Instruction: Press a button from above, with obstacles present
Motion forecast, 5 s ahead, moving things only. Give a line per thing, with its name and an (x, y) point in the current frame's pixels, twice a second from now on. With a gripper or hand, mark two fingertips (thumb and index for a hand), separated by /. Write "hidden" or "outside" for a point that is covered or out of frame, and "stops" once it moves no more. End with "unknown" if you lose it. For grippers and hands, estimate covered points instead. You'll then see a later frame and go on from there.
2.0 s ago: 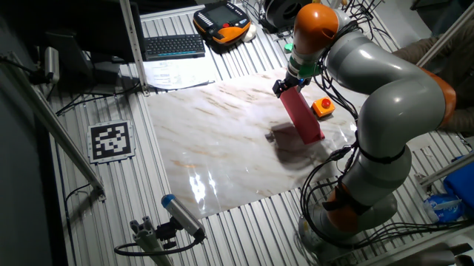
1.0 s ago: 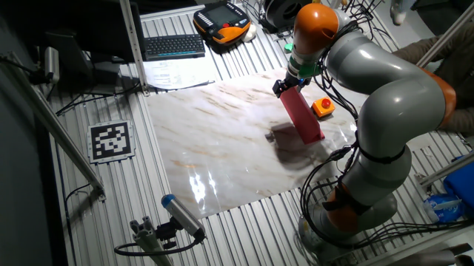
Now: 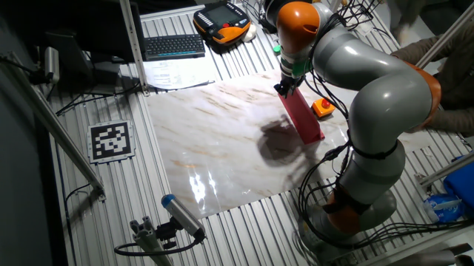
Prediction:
gripper: (284, 95)/(289, 93) (287, 94)/(287, 94) (287, 94)/(287, 94) (287, 94)/(287, 94) (286, 94)/(286, 94) (287, 94)/(287, 94) (288, 93)/(288, 93) (299, 82)/(299, 82) (305, 82)/(305, 82) (314, 86)/(314, 86) (324, 85)/(324, 85)

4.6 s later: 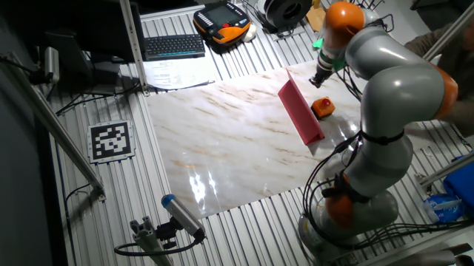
orange box with red push button: (323, 108) (321, 102) (319, 95) (318, 95) (315, 96) (316, 99) stops
human hand: outside outside (338, 91)/(327, 91) (338, 90)/(328, 91) (334, 91)/(325, 95) (328, 89)/(323, 93) (331, 92)/(325, 96) (340, 92)/(331, 98) (376, 104)/(368, 109) (412, 116)/(405, 120) (410, 116)/(403, 119)
gripper: (316, 86)/(316, 86) (326, 85)/(326, 85) (328, 84)/(328, 84) (328, 85)/(328, 85) (326, 88)/(326, 88) (321, 83)/(321, 83) (320, 87)/(320, 87) (319, 93)/(319, 93) (317, 92)/(317, 92) stops

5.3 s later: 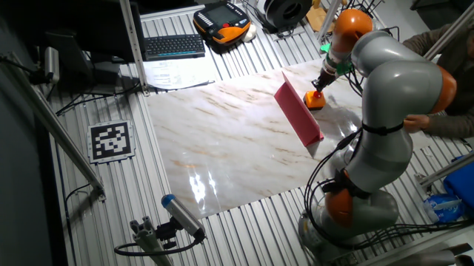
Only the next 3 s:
gripper: (317, 90)/(317, 90) (320, 88)/(320, 88) (320, 88)/(320, 88) (320, 88)/(320, 88) (319, 87)/(319, 87) (312, 82)/(312, 82) (307, 82)/(307, 82)

